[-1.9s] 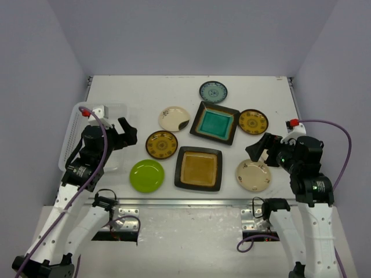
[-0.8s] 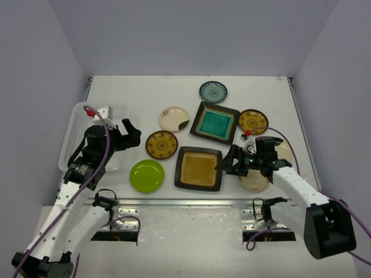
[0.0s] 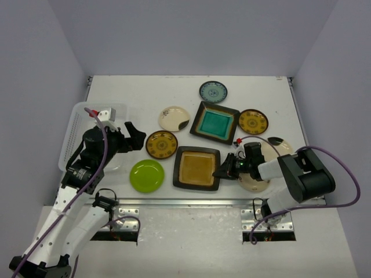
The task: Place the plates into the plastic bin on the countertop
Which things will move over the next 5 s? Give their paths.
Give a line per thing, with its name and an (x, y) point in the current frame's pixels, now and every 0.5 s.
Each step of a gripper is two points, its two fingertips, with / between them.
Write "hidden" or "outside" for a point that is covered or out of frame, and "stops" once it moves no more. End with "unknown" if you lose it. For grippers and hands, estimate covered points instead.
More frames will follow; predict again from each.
amber square plate with dark rim: (197, 168) (199, 159) (194, 156) (192, 151) (178, 135) (125, 103) (93, 113) (95, 124) (102, 134) (101, 138) (101, 140)
robot's left gripper: (124, 134)/(144, 134) (155, 149)/(168, 150) (165, 151)/(172, 151) (171, 149)/(173, 149) (170, 142)/(170, 142) (114, 109)/(114, 109) (83, 124)/(83, 124) (87, 134)/(87, 134) (91, 146)/(89, 128) (84, 139)/(83, 119) (103, 120)/(115, 108)
robot's right gripper: (213, 175)/(214, 175) (215, 164)/(215, 164) (213, 160)/(213, 160) (211, 157)/(211, 157) (209, 149)/(211, 152) (215, 144)/(222, 149) (216, 146)/(223, 151) (216, 146)/(223, 151) (216, 146)/(223, 151) (224, 135)/(232, 143) (232, 130)/(243, 140)

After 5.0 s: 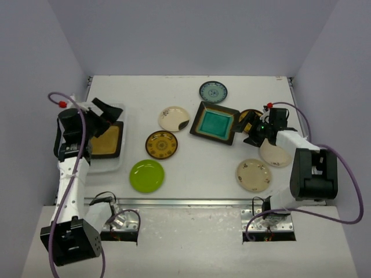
teal square plate with dark rim: (215, 123) (215, 123) (215, 123) (208, 125) (189, 130) (185, 132) (179, 132) (129, 116) (99, 122) (98, 132) (99, 137)
robot's left gripper: (107, 121)/(120, 110) (121, 128)/(136, 123) (125, 127)/(139, 124) (135, 125)/(146, 123) (162, 126)/(170, 124) (165, 125)/(167, 125) (165, 124)/(165, 124) (109, 112)/(109, 111) (87, 137)/(87, 137) (84, 144)/(84, 144) (87, 150)/(86, 133)
robot's right gripper: (232, 130)/(243, 140) (229, 129)/(235, 136) (228, 134)/(228, 134) (229, 128)/(229, 128) (207, 138)/(207, 138) (203, 142)/(203, 142) (203, 135)/(206, 139) (216, 131)/(219, 137) stops

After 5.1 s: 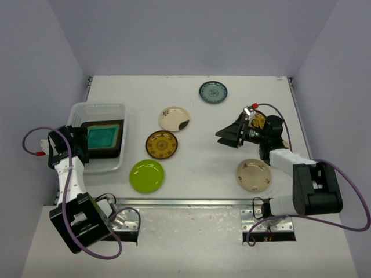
yellow patterned round plate: (162, 145) (162, 145) (162, 145) (162, 144) (161, 143) (161, 138) (156, 137) (130, 125) (107, 135) (96, 138) (97, 139)
robot's left gripper: (86, 151)/(86, 131) (76, 141)/(80, 120) (114, 122)/(130, 114) (116, 131)/(133, 127) (116, 131)/(134, 127) (123, 132)/(140, 129) (140, 133)/(140, 133) (110, 128)/(110, 128) (83, 141)/(83, 140) (84, 149)/(89, 130) (115, 130)/(129, 120)
robot's right gripper: (216, 134)/(218, 140) (216, 134)/(218, 140) (192, 144)/(200, 148) (176, 145)/(179, 147) (175, 145)/(175, 145) (175, 141)/(175, 141) (170, 136)/(170, 136) (177, 134)/(185, 138) (186, 146)/(193, 151) (166, 162)/(176, 164) (161, 166)/(165, 167)

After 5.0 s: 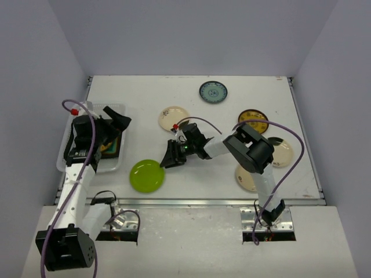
lime green round plate: (147, 176) (147, 176) (167, 154) (166, 144) (147, 133) (102, 113) (96, 139) stops
cream plate with dark patch: (174, 119) (174, 119) (174, 119) (174, 119) (174, 119) (174, 119) (174, 119) (174, 119) (173, 118) (181, 132) (173, 137)
robot's left gripper: (113, 130)/(127, 119) (125, 135)/(139, 129) (135, 142)/(147, 138) (148, 144)/(149, 143) (143, 130)/(143, 130) (82, 125)/(82, 125) (81, 143)/(83, 136) (85, 136)/(94, 119) (120, 133)/(136, 129) (130, 138)/(145, 135) (154, 140)/(159, 139)
robot's right gripper: (161, 166)/(165, 167) (161, 171)/(161, 171) (185, 146)/(185, 146) (180, 144)/(180, 144) (178, 138)/(184, 142) (196, 140)/(202, 148) (198, 140)/(204, 147) (194, 133)/(204, 141) (184, 118)/(188, 122) (194, 133)/(194, 133) (186, 134)/(186, 134)

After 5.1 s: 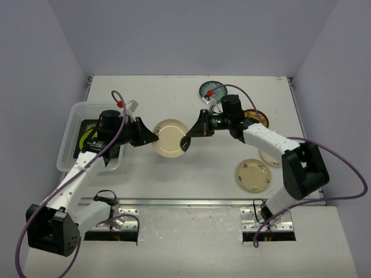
cream plate with dark patch: (171, 138) (104, 117) (90, 138) (97, 138) hidden (97, 138) stops
blue patterned round plate: (213, 92) (213, 92) (213, 92) (213, 92) (213, 92) (213, 92) (212, 92) (210, 95) (200, 114) (169, 137) (148, 139)
robot's left gripper: (156, 136)/(156, 136) (84, 126)/(84, 126) (80, 145)/(83, 138) (80, 151)/(88, 133) (135, 126)/(153, 123) (137, 132)/(155, 131) (141, 136)/(157, 135) (143, 139)/(159, 139) (144, 134)/(159, 133) (155, 137)/(157, 136) (118, 124)/(118, 124)
robot's right gripper: (186, 136)/(186, 136) (195, 139)/(203, 142) (201, 138)/(209, 142) (202, 139)/(212, 143) (219, 100)/(228, 112) (220, 96)/(225, 104) (223, 100)/(224, 101) (219, 96)/(220, 97) (209, 113)/(209, 113) (184, 136)/(184, 136) (185, 139)/(197, 140)

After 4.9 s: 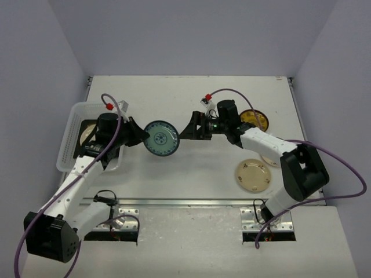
blue patterned round plate: (161, 138) (112, 140) (96, 139) stops
yellow patterned round plate: (253, 122) (253, 122) (253, 122) (253, 122) (253, 122) (252, 122) (229, 129) (195, 141) (172, 140) (143, 125) (101, 135)
robot's left gripper: (146, 133)/(146, 133) (80, 141)/(80, 141) (79, 150)/(85, 131) (96, 134)/(107, 119) (132, 140)/(149, 136) (138, 141)/(154, 139) (146, 139)/(160, 138) (158, 141)/(168, 138) (162, 140)/(164, 140) (106, 121)/(106, 121) (82, 139)/(82, 137)
robot's right gripper: (180, 136)/(190, 137) (195, 153)/(209, 155) (198, 150)/(211, 152) (223, 135)/(240, 141) (262, 119)/(279, 127) (259, 123)/(269, 127) (248, 128)/(248, 128) (207, 143)/(207, 143) (190, 141)/(190, 141) (205, 141)/(215, 144) (212, 145)/(224, 148)

